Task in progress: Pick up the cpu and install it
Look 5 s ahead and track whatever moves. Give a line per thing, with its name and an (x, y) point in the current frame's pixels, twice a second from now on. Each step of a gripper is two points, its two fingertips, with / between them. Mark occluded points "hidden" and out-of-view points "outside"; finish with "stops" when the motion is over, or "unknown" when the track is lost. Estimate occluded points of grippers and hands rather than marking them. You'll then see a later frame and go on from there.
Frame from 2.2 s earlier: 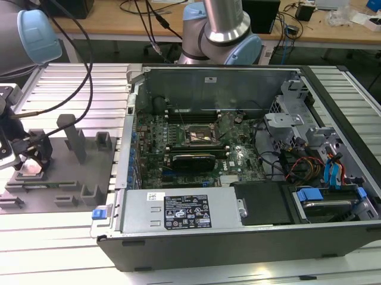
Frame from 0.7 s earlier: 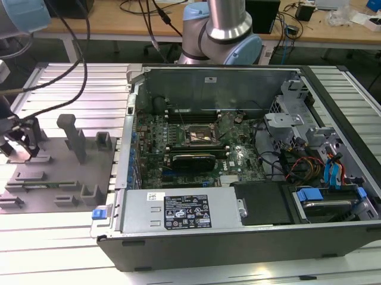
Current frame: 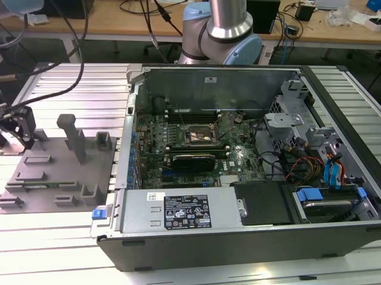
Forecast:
square silver CPU: (12, 147) (7, 139) (3, 131) (0, 122) hidden hidden hidden hidden hidden hidden hidden
gripper: (29, 147)/(7, 147) (24, 139)/(1, 139) (20, 132)/outside (14, 124)/outside (7, 114)/outside (1, 104)/outside outside outside outside outside outside

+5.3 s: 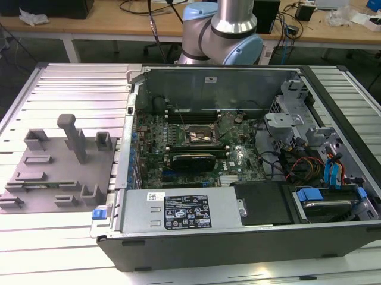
square silver CPU: hidden hidden hidden (1, 74) (5, 75) (11, 75) (17, 75) (25, 75) (33, 75) (41, 75) (48, 75)
gripper: outside (6, 78)/outside (12, 78)/outside (17, 78)/outside (25, 78)/outside (32, 78)/(3, 78) (39, 78)/(10, 78) (46, 78)/(17, 78) (54, 78)/(25, 78) (61, 78)/(32, 78) (68, 78)/(40, 78)

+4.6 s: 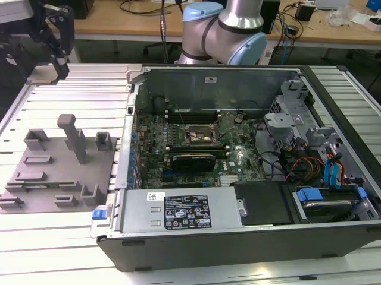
square silver CPU: (43, 75) (50, 75) (56, 75) (61, 75) (70, 75) (77, 75) (85, 75) (94, 75) (104, 75) (113, 75) (123, 75)
gripper: (63, 78)/(35, 78) (70, 78)/(41, 78) (75, 78)/(46, 78) (80, 78)/(52, 78) (87, 78)/(59, 78) (96, 78)/(68, 78) (102, 78)/(74, 78) (113, 78)/(85, 78) (120, 78)/(93, 78) (129, 78)/(101, 78) (137, 78)/(110, 78)

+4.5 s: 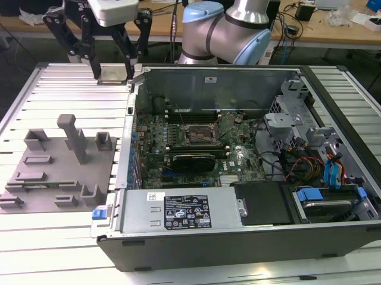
square silver CPU: (113, 75) (123, 75) (133, 75) (143, 75) (153, 75) (163, 75) (174, 76) (186, 77) (189, 80) (191, 85) (193, 90)
gripper: (129, 78)/(101, 78) (137, 78)/(110, 78) (150, 78)/(122, 78) (159, 78)/(132, 78) (166, 78)/(139, 78) (176, 78)/(149, 78) (187, 78)/(160, 78) (200, 80)/(173, 80) (202, 80)/(175, 80) (203, 88)/(178, 88) (205, 93)/(180, 92)

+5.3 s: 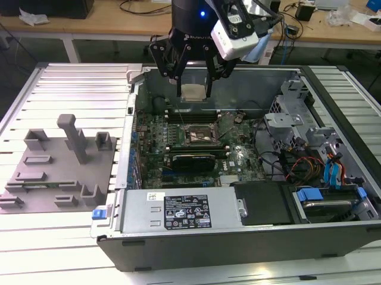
square silver CPU: (193, 93) (195, 97) (198, 102) (199, 106) (201, 109) (201, 113) stops
gripper: (205, 95)/(180, 95) (206, 99)/(182, 99) (209, 105)/(185, 105) (210, 108)/(188, 107) (211, 112)/(189, 112) (212, 116)/(190, 115) (211, 119)/(190, 118) (211, 120)/(190, 120) (210, 119)/(189, 119) stops

